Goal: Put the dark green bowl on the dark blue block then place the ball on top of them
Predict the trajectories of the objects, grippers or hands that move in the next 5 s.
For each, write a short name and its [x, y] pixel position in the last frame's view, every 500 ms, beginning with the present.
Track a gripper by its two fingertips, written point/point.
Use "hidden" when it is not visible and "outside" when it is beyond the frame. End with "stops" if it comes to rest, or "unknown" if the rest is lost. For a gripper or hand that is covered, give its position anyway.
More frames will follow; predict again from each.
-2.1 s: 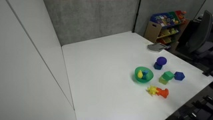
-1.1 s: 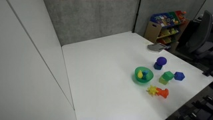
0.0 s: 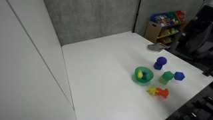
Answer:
dark green block: [168, 76] [168, 76] [168, 76] [168, 76] [168, 76] [168, 76] [168, 76] [168, 76] [167, 75] [166, 68] [167, 58]
gripper: [190, 39]/[181, 40] [183, 50]/[174, 51] [180, 56]/[171, 58] [179, 58]/[170, 60] [178, 64]/[169, 67] [178, 67]/[169, 70] [175, 71]/[167, 74] [172, 73]/[164, 75] [168, 74]/[164, 76] [167, 67]/[162, 68] [168, 57]/[163, 58]

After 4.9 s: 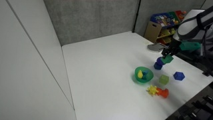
dark green block: [167, 59] [172, 51] [175, 50] [174, 52] [170, 53] [163, 55] [159, 57] [159, 58] [161, 59] [163, 60] [163, 61]
purple ball: [161, 61] [161, 61] [161, 61] [161, 61] [161, 61] [161, 61] [162, 64] [163, 70] [164, 73] [162, 73] [162, 72]
gripper: [168, 58]/[163, 59] [173, 51]/[167, 51] [176, 50]/[171, 50] [176, 52]/[171, 51] [172, 53]/[167, 53] [164, 55]/[160, 54] [159, 57]/[154, 57] [160, 58]/[155, 58] [163, 59]/[158, 58] [165, 60]/[160, 60] [164, 61]/[159, 61]

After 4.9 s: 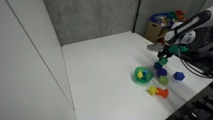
purple ball: [162, 72] [162, 72] [162, 72] [162, 72] [162, 72] [162, 72] [161, 72] [160, 72] [159, 69] [157, 63] [160, 56]
gripper: [164, 60]/[160, 61] [163, 61]/[158, 61] [165, 60]/[157, 61] [168, 63]/[159, 64] [168, 68]/[160, 69] [168, 69]/[159, 71] [167, 70]/[158, 71] [165, 70]/[157, 71] [162, 68]/[155, 69] [160, 62]/[154, 62] [163, 55]/[157, 55]

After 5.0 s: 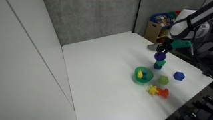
purple ball: [160, 56] [165, 54] [166, 54] [165, 55] [165, 56] stops
gripper: [163, 55]/[157, 55] [168, 52]/[163, 52] [169, 52]/[163, 53] [168, 54]/[163, 54] [167, 54]/[162, 54] [167, 55]/[161, 55] [168, 55]/[160, 55] [168, 54]/[159, 55] [166, 54]/[158, 54] [168, 51]/[159, 51] [172, 49]/[163, 49]

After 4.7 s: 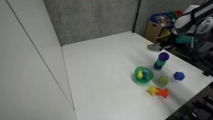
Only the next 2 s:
gripper: [169, 51]/[160, 51] [174, 48]/[165, 48] [182, 40]/[172, 41] [194, 29]/[182, 31] [211, 19]/[199, 22]

